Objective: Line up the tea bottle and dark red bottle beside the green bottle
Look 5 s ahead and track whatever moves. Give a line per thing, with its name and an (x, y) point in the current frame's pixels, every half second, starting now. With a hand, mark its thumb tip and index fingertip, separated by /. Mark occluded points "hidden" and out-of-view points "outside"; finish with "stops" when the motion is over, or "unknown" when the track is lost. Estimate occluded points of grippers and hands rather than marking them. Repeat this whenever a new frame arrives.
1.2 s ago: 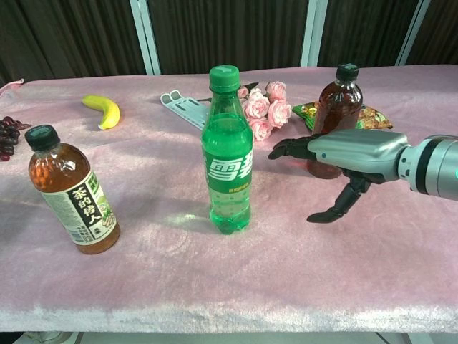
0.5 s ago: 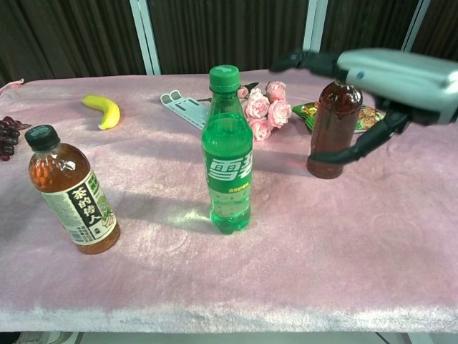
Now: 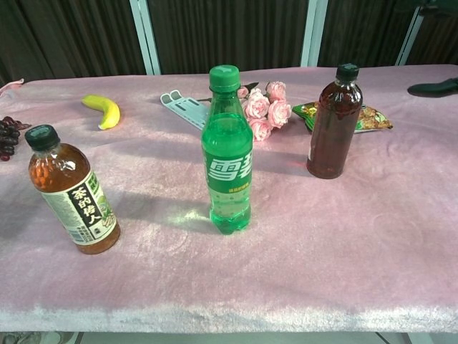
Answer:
dark red bottle: (334, 125) (334, 125) (331, 125) (328, 121) (305, 144) (294, 160) (289, 169) (287, 172) stops
left robot hand: outside outside outside outside outside outside outside outside outside (17, 205)/(43, 124) (84, 220)/(99, 152)
right robot hand: (409, 90)/(403, 6) (386, 120)/(379, 62) (339, 133)/(335, 90) (318, 128)/(321, 93) (290, 155)/(293, 116) (279, 171)/(281, 131) (276, 179)/(274, 135) (286, 185)/(266, 117) (385, 185)/(353, 73) outside outside

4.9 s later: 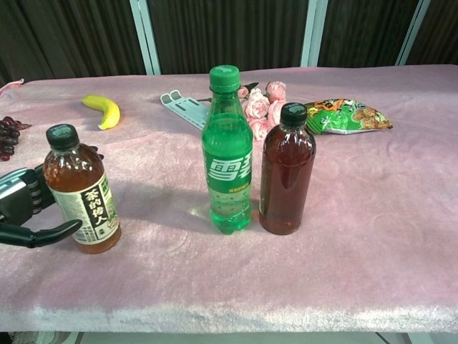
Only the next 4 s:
amber tea bottle with pale label: (82, 191) (82, 191) (92, 182) (142, 168) (164, 180) (170, 183) (161, 181) (145, 179) (148, 183)
left robot hand: (81, 223)/(97, 148) (94, 209)/(111, 168) (105, 196)/(119, 161) (157, 185)/(169, 150) (177, 197)/(187, 162) (183, 200)/(194, 164) (161, 193)/(170, 143) (122, 180)/(129, 109) outside

